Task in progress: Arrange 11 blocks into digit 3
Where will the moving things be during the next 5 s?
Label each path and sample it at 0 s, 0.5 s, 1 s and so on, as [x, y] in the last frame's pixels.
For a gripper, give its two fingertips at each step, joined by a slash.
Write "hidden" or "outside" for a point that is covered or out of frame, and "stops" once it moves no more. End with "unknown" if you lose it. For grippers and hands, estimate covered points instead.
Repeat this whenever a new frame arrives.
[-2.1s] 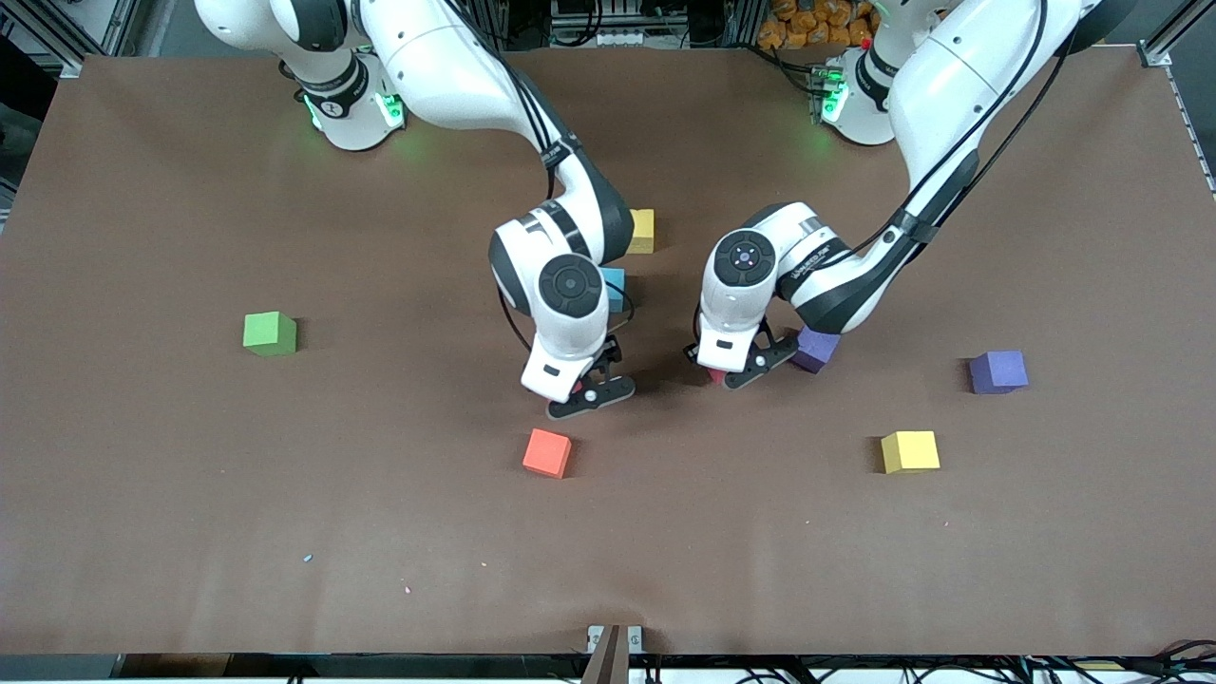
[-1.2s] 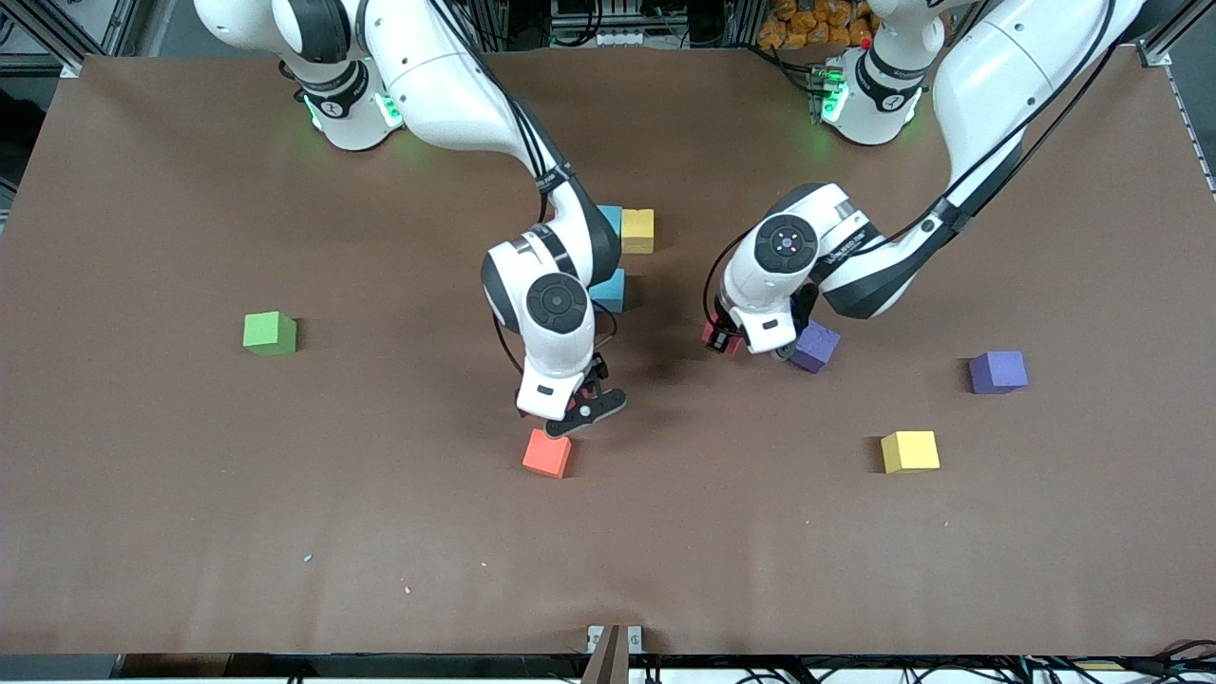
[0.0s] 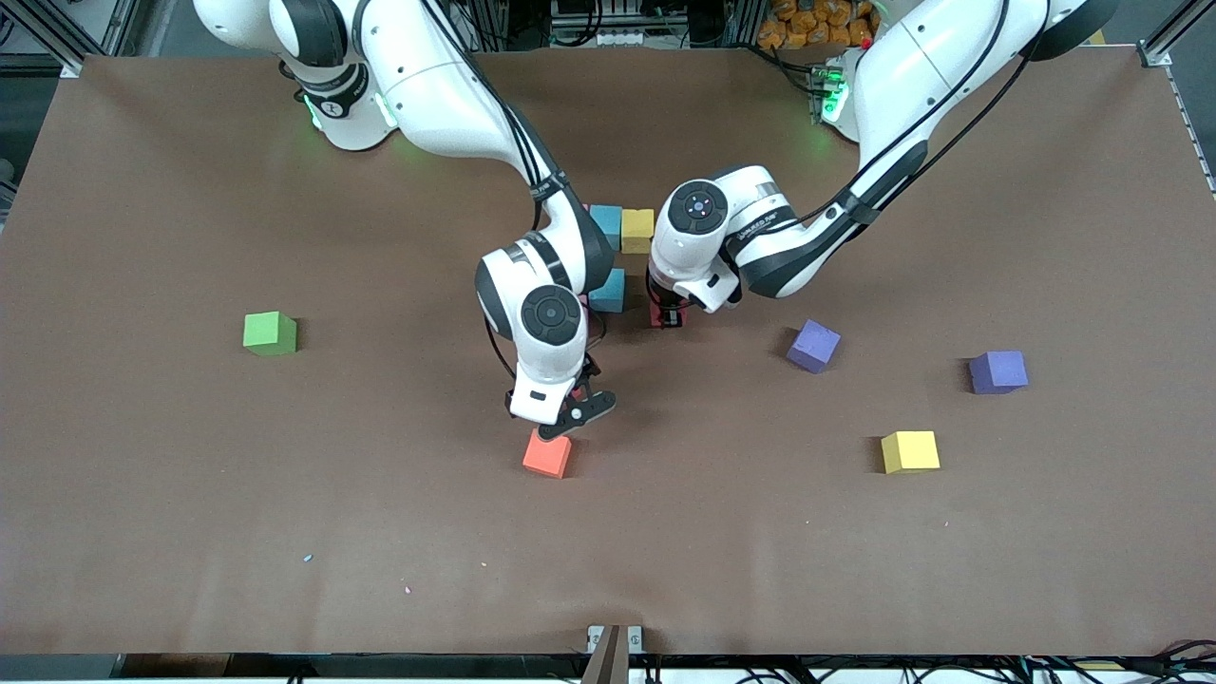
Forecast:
crimson block: [667, 308] [654, 304] [650, 302] [646, 299] stops
crimson block: [572, 388] [572, 386] [572, 385] [572, 384] [572, 384] [572, 382] [571, 377] [568, 368] [565, 359] stops
robot's left gripper: [664, 319]/[661, 292] [652, 318]/[649, 292] [648, 318]/[646, 292] [638, 311]/[637, 286] [636, 311]/[635, 286] [636, 311]/[634, 285] [636, 311]/[634, 285] [634, 317]/[634, 273] [634, 320]/[633, 277] [640, 323]/[640, 279] [668, 337]/[669, 291]
robot's right gripper: [528, 410]/[573, 387] [532, 399]/[578, 376] [535, 395]/[580, 372] [534, 395]/[578, 370] [536, 395]/[575, 372] [543, 390]/[571, 376] [548, 373]/[576, 364] [550, 368]/[579, 364] [549, 355]/[577, 353] stops

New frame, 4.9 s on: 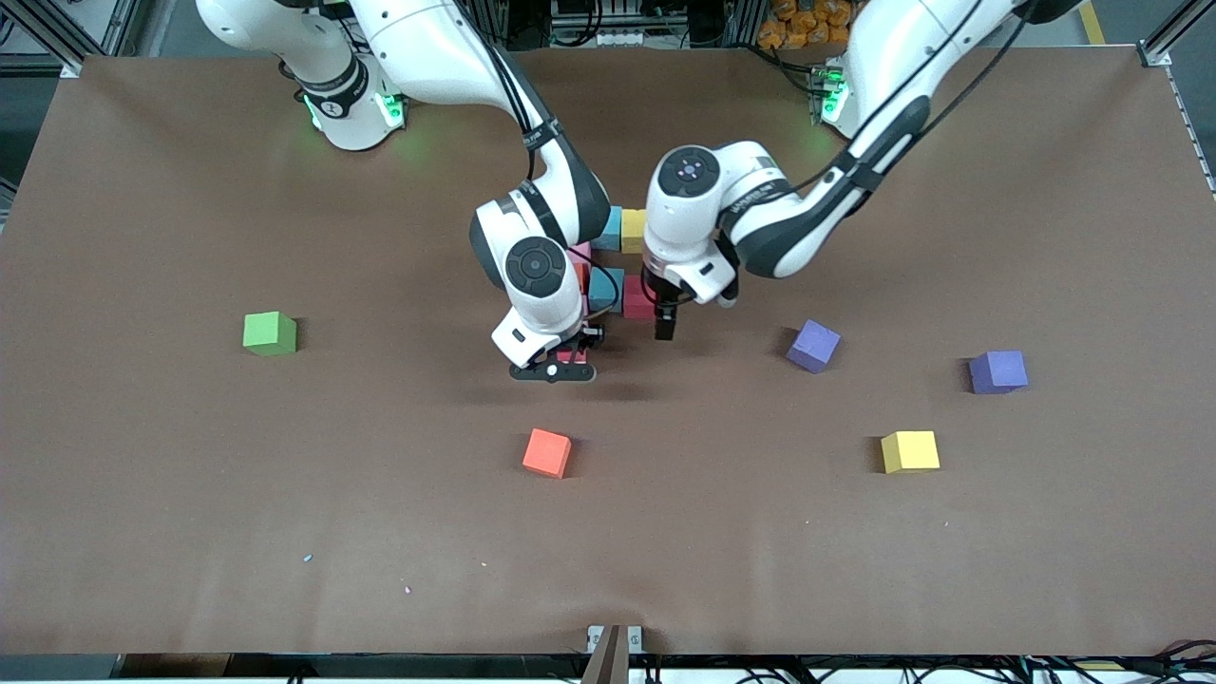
purple block: [813, 346] [813, 346] [813, 346] [813, 346] [813, 346] [813, 346] [813, 346] [813, 351] [775, 360] [721, 362] [672, 364]
robot's left gripper: [661, 334]/[661, 288] [726, 355]/[735, 307] [777, 360]/[797, 314] [810, 359]/[832, 314] [818, 363]/[839, 319] [811, 366]/[833, 323] [810, 367]/[833, 325] [814, 366]/[828, 339] [780, 377]/[792, 350] [713, 383]/[722, 353] [675, 381]/[683, 351]

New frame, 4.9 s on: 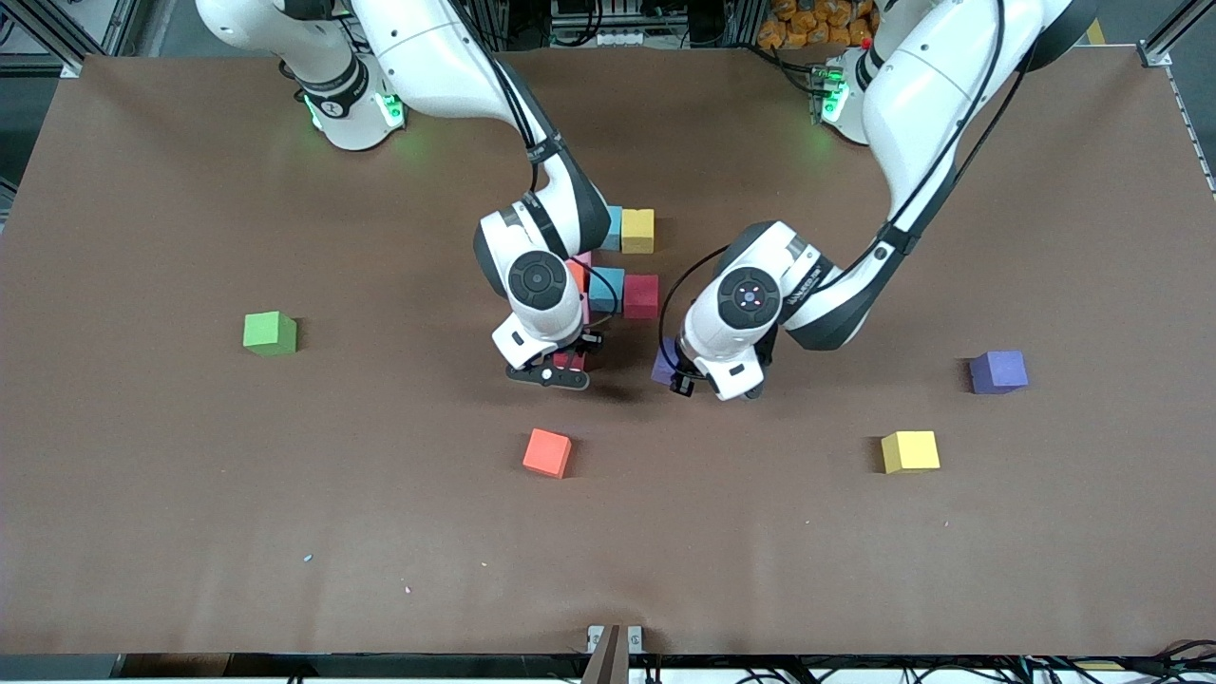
purple block: [675, 363] [655, 372] [644, 376] [639, 374] stops
robot's left gripper: [678, 380]/[686, 351] [659, 386]/[666, 357] [649, 389]/[655, 360] [644, 387]/[651, 358] stops

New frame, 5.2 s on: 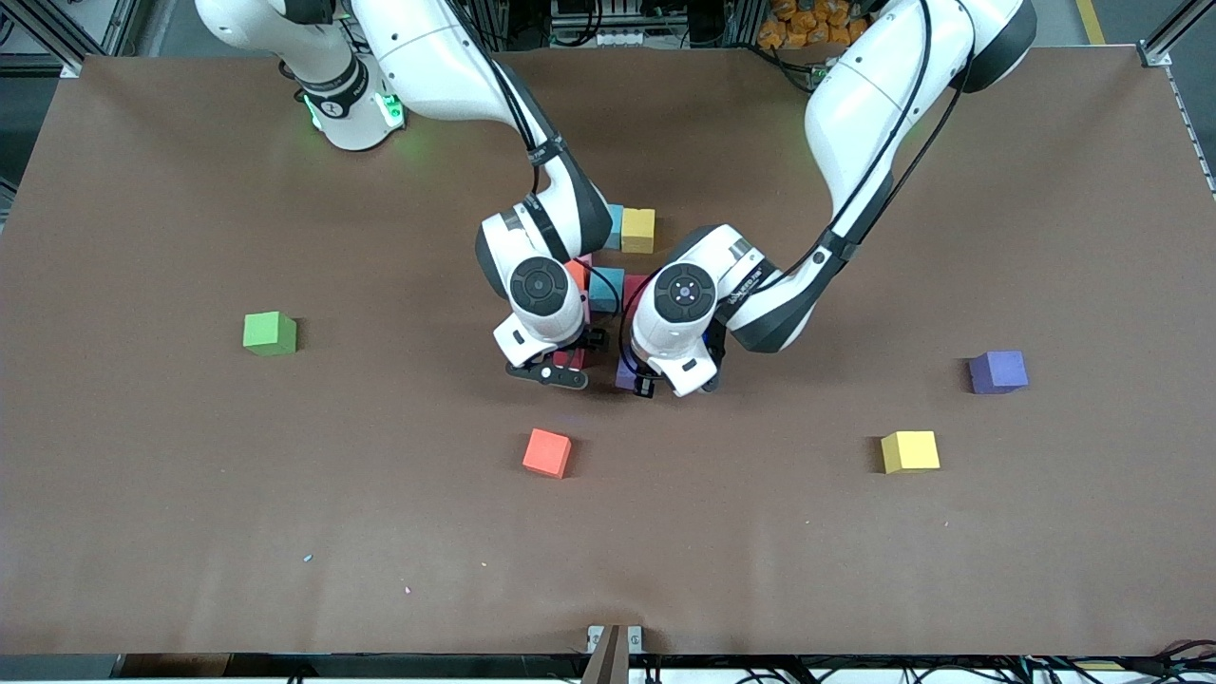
purple block: [635, 372] [633, 371] [632, 369] [630, 369] [629, 369] [627, 369] [622, 364] [616, 359] stops
robot's left gripper: [641, 384]/[645, 354] [639, 382]/[643, 353] [637, 380]/[641, 351] [636, 381]/[641, 351] [635, 381]/[639, 352] [633, 382]/[636, 352] [629, 379]/[631, 349] [620, 370]/[621, 340] stops
robot's right gripper: [543, 338]/[590, 347] [549, 339]/[598, 348] [545, 337]/[595, 344] [498, 344]/[552, 347] [410, 362]/[468, 357] [315, 370]/[377, 367] [274, 351]/[338, 346] [241, 318]/[305, 312] [187, 285]/[253, 285] [169, 279]/[235, 277] [203, 303]/[268, 303]

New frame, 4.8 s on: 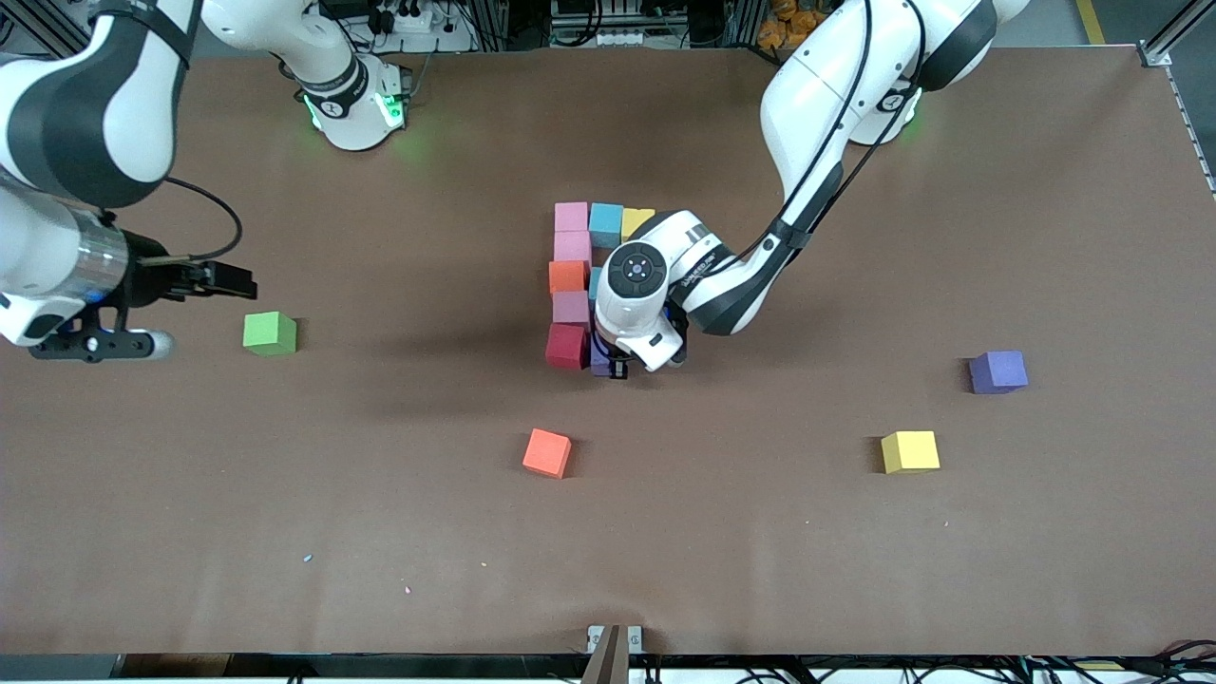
robot's left gripper: [615, 368]/[615, 339] [612, 369]/[611, 340] [607, 364]/[607, 335] [608, 371]/[608, 328] [606, 377]/[607, 329] [635, 375]/[642, 324] [747, 389]/[766, 338] [861, 407]/[893, 363] [912, 420]/[956, 391] [906, 441]/[957, 424] [909, 453]/[961, 442]
robot's right gripper: [191, 295]/[257, 294] [185, 307]/[252, 306] [141, 314]/[213, 310] [137, 313]/[210, 306] [146, 307]/[217, 300] [153, 301]/[224, 294] [150, 299]/[221, 292] [157, 298]/[228, 290] [155, 292]/[226, 286] [145, 286]/[214, 286] [144, 279]/[215, 279]

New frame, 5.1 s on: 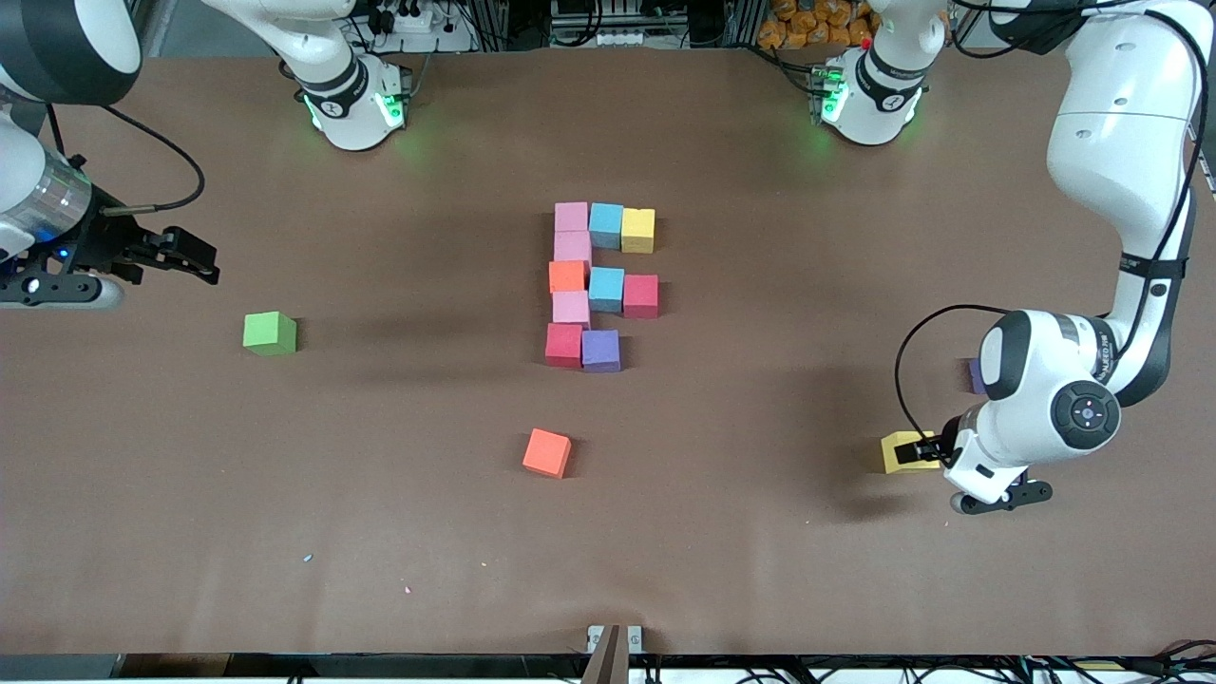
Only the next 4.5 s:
yellow block: [910, 452] [910, 452] [908, 452] [897, 452] [799, 426] [717, 391] [675, 366] [664, 353] [653, 349] [649, 351]
robot's left gripper: [906, 457]/[958, 446] [897, 463]/[948, 452] [893, 465]/[937, 454] [897, 468]/[922, 456] [801, 444]/[816, 418] [725, 409]/[728, 379] [686, 381]/[685, 352] [673, 367]/[670, 339] [661, 359]/[659, 332] [657, 364]/[654, 337]
robot's right gripper: [145, 279]/[215, 279] [139, 279]/[210, 279] [88, 261]/[164, 264] [95, 267]/[171, 269] [96, 270]/[172, 272] [108, 282]/[182, 284] stops

